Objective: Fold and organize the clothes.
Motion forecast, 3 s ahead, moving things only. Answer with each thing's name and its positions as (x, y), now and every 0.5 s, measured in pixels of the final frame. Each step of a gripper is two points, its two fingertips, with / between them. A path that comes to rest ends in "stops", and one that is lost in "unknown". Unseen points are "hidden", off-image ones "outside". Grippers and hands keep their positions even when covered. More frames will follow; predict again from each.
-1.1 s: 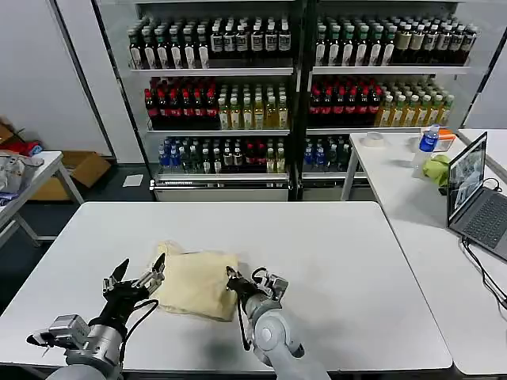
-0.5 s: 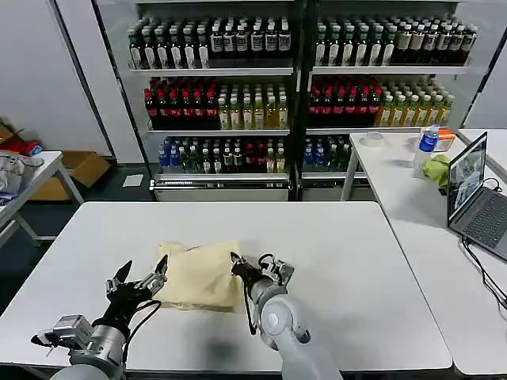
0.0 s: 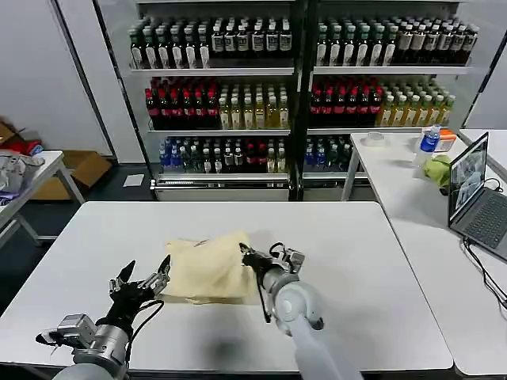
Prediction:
folded pale yellow shirt: (210, 269) (234, 267) (248, 263) (252, 263) stops
robot's left gripper: (139, 262)/(169, 258) (142, 263)/(172, 258) (143, 263)/(173, 259) (144, 263)/(173, 259) (142, 263)/(172, 259) (145, 261)/(176, 259) (149, 260)/(180, 259)
robot's right gripper: (234, 244)/(234, 244) (268, 248)/(268, 248) (281, 244)/(289, 245) (280, 241)/(302, 242) (306, 232)/(332, 229) (325, 240)/(355, 237) (335, 255)/(368, 252)

